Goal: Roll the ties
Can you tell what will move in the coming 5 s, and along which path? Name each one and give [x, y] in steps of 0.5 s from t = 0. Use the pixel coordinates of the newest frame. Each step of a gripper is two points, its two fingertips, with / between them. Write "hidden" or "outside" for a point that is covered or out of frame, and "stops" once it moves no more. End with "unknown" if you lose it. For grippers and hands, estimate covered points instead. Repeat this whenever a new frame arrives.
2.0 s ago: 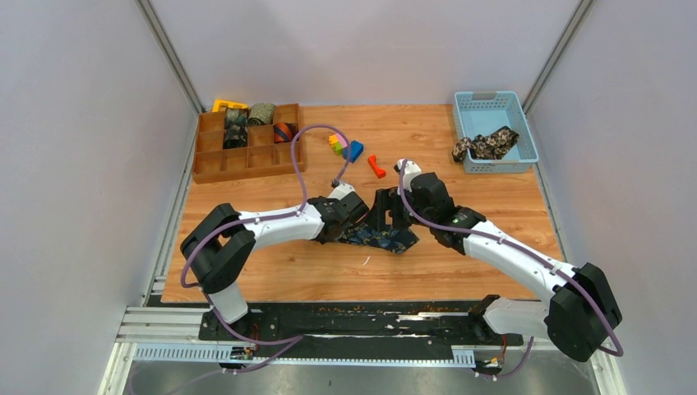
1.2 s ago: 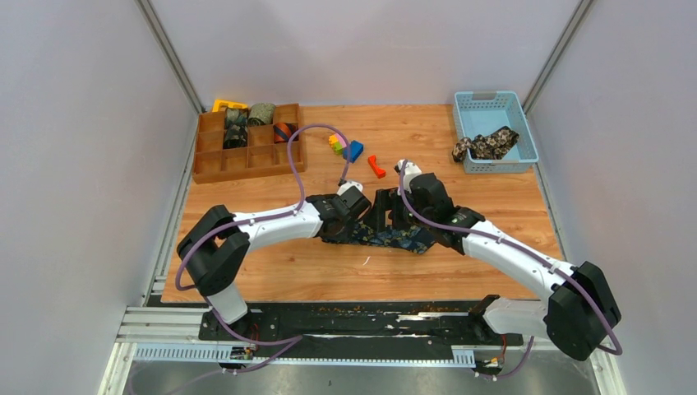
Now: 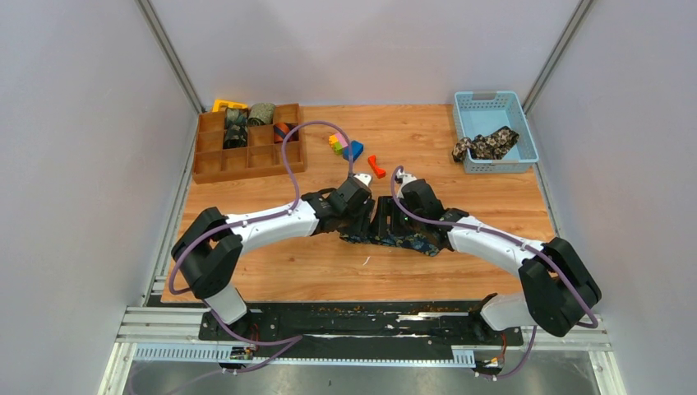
dark blue patterned tie: [392, 238] [395, 237] [395, 237] [395, 237] [397, 236] [399, 236] [401, 236] [401, 235] [400, 234] [376, 230] [362, 228]
robot's left gripper: [352, 227]/[368, 231] [345, 221]/[361, 225] [304, 221]/[322, 222] [312, 225]/[333, 228] [324, 229]/[343, 232] [331, 230]/[350, 233] [342, 226]/[359, 226] [348, 221]/[364, 221] [356, 220]/[366, 222] [329, 219]/[340, 221] [312, 217]/[323, 220]
robot's right gripper: [369, 229]/[388, 228] [363, 218]/[379, 218] [344, 220]/[353, 219] [338, 225]/[345, 224] [347, 226]/[353, 226] [355, 230]/[361, 229] [365, 232]/[370, 232] [366, 229]/[371, 229] [370, 227]/[374, 226] [373, 224]/[377, 223] [373, 222]/[377, 221]

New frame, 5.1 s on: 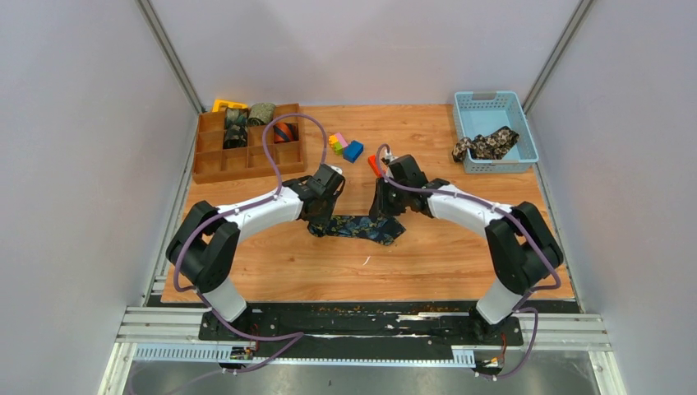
robot's left gripper: [312, 217]/[323, 220] [314, 217]/[324, 221] [314, 217]/[323, 220] [309, 213]/[318, 217] [312, 208]/[322, 214] [322, 206]/[336, 215] [331, 208]/[346, 218] [343, 210]/[359, 219] [333, 206]/[351, 213] [303, 228]/[314, 230] [303, 219]/[323, 221]
robot's right gripper: [370, 213]/[374, 213] [369, 220]/[372, 220] [371, 232]/[374, 232] [375, 229]/[379, 229] [383, 223]/[386, 223] [389, 222]/[392, 222] [390, 222]/[394, 222] [392, 221]/[395, 221] [384, 217]/[388, 218] [351, 199]/[354, 199] [349, 219]/[354, 220]

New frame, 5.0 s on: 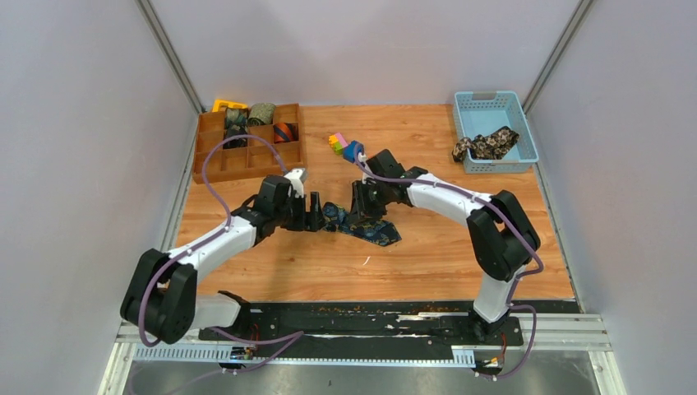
robot's left gripper: [305, 221]/[326, 222] [309, 218]/[329, 219] [314, 219]/[334, 221] [317, 214]/[335, 216] [325, 218]/[337, 219] [324, 213]/[336, 216] [322, 209]/[334, 213] [324, 208]/[338, 216] [333, 213]/[350, 221] [343, 216]/[361, 222] [351, 217]/[369, 223]
robot's right gripper: [349, 221]/[356, 222] [342, 217]/[353, 217] [339, 219]/[351, 220] [344, 216]/[356, 217] [349, 218]/[361, 219] [359, 216]/[370, 217] [373, 215]/[385, 216] [382, 214]/[394, 216] [385, 216]/[397, 218] [389, 216]/[400, 219] [392, 216]/[403, 219]

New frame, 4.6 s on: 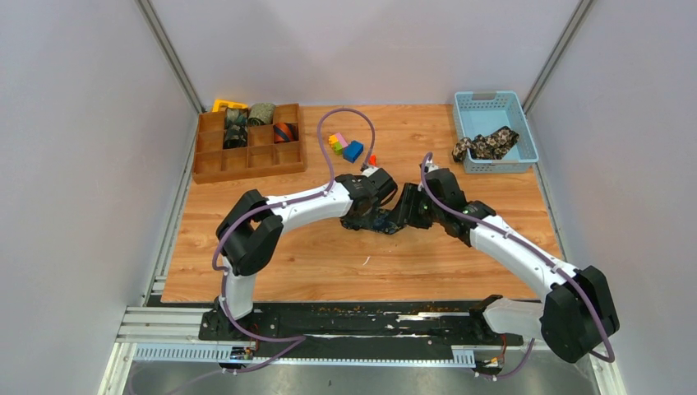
dark blue patterned tie: [372, 220] [374, 220] [373, 220] [372, 219] [372, 219] [372, 218] [371, 218] [370, 217] [361, 218] [350, 218] [362, 231]
robot's left gripper: [345, 216]/[363, 223] [353, 217]/[372, 223] [346, 204]/[367, 209] [336, 203]/[358, 209] [350, 208]/[370, 216] [345, 207]/[366, 216] [345, 208]/[364, 215] [346, 212]/[357, 216] [324, 209]/[335, 210] [318, 221]/[329, 220] [336, 233]/[345, 234]
robot's right gripper: [389, 217]/[401, 219] [393, 217]/[404, 220] [378, 215]/[394, 219] [370, 208]/[387, 213] [388, 206]/[406, 211] [393, 211]/[411, 216] [395, 212]/[412, 217] [392, 214]/[409, 219] [358, 208]/[372, 210] [355, 209]/[366, 211] [378, 228]/[391, 232]

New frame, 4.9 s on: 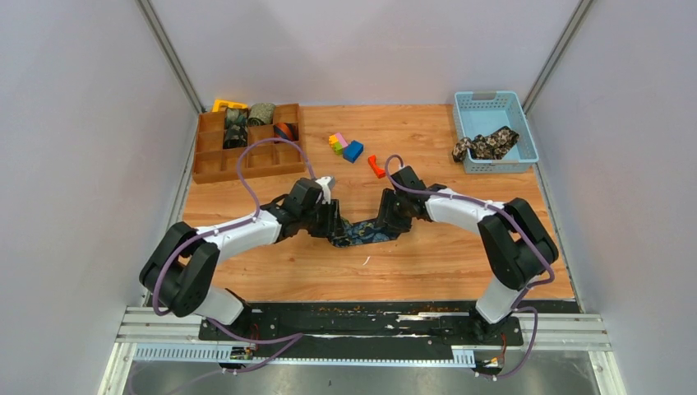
dark blue patterned tie: [363, 231] [353, 232] [337, 227] [325, 222] [323, 222] [324, 222] [325, 222] [323, 220] [321, 219] [323, 219] [328, 219]
robot's left gripper: [336, 233]/[345, 233] [321, 235]/[331, 236] [304, 224]/[315, 226] [293, 220]/[304, 224] [295, 213]/[309, 222] [302, 210]/[317, 220] [302, 213]/[321, 225] [293, 196]/[319, 202] [286, 206]/[309, 207] [293, 214]/[315, 215] [308, 215]/[317, 216]
robot's right gripper: [376, 225]/[389, 229] [377, 230]/[396, 233] [376, 228]/[395, 230] [379, 223]/[398, 225] [383, 220]/[402, 222] [385, 219]/[404, 220] [385, 220]/[404, 221] [383, 212]/[402, 214] stops

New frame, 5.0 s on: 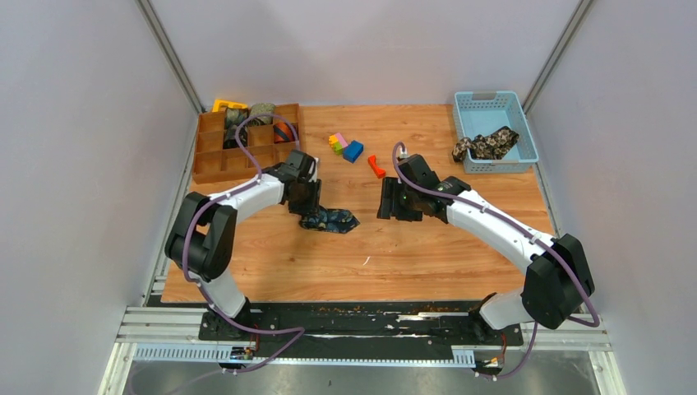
dark blue patterned tie: [329, 219] [335, 222] [338, 226] [341, 229] [343, 232] [348, 234] [356, 235] stops
robot's left gripper: [309, 215]/[318, 216] [316, 212]/[326, 216] [320, 213]/[327, 219] [322, 214]/[333, 225] [326, 221]/[338, 232] [332, 222]/[350, 237] [343, 222]/[364, 236] [342, 220]/[366, 231] [286, 204]/[312, 208] [285, 213]/[309, 216] [301, 213]/[327, 217]
robot's right gripper: [379, 215]/[398, 217] [387, 217]/[406, 218] [398, 215]/[416, 218] [403, 216]/[422, 219] [406, 218]/[425, 220] [407, 217]/[426, 220] [406, 218]/[425, 220] [402, 213]/[420, 216] [361, 224]/[375, 226] [336, 221]/[343, 222] [350, 228]/[357, 229]

